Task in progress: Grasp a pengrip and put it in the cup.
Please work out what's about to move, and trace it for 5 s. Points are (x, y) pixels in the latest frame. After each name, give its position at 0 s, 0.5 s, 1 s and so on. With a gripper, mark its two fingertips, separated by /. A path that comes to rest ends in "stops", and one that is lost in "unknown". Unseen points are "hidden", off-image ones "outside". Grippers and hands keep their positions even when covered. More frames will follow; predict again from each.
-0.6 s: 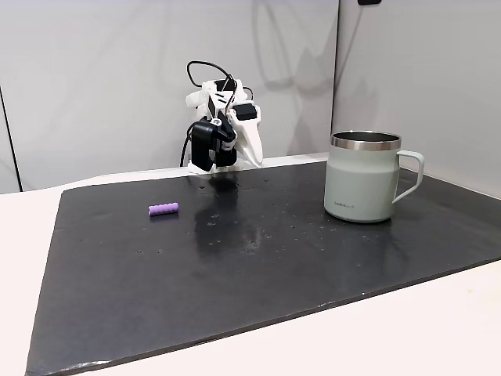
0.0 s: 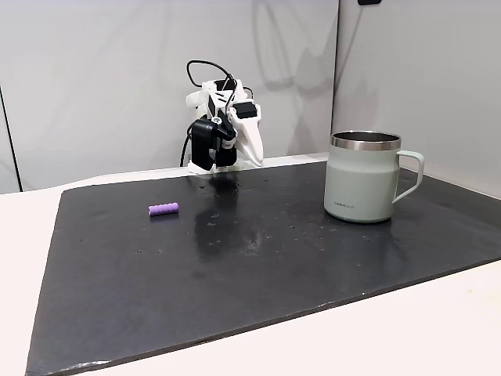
purple pen grip: (164, 209) (164, 209) (164, 209) (164, 209) (164, 209) (164, 209) (164, 209) (164, 209) (164, 209) (160, 203) (155, 174)
white robot gripper: (261, 163)/(258, 164) (254, 128)/(251, 130) (240, 97)/(237, 101) (198, 79)/(194, 90) (173, 130)/(170, 132) (158, 158)/(158, 156) (154, 180)/(155, 175) (159, 199)/(158, 190) (163, 217)/(162, 205) (160, 210)/(160, 201) (154, 178)/(154, 172)

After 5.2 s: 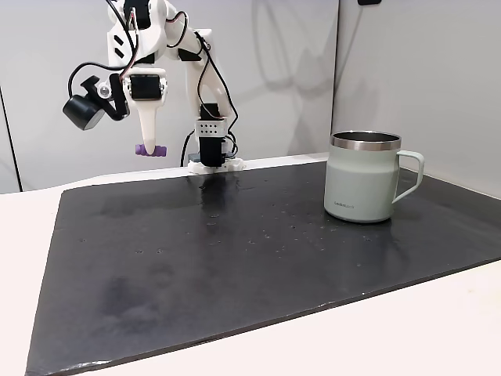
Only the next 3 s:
purple pen grip: (151, 150) (149, 99) (204, 80) (261, 66) (328, 72) (368, 77) hidden
white robot gripper: (149, 154)/(150, 149) (149, 100)/(149, 96) (204, 80)/(201, 78) (262, 66)/(256, 64) (330, 72)/(323, 73) (371, 76)/(361, 78) (398, 58)/(369, 84)

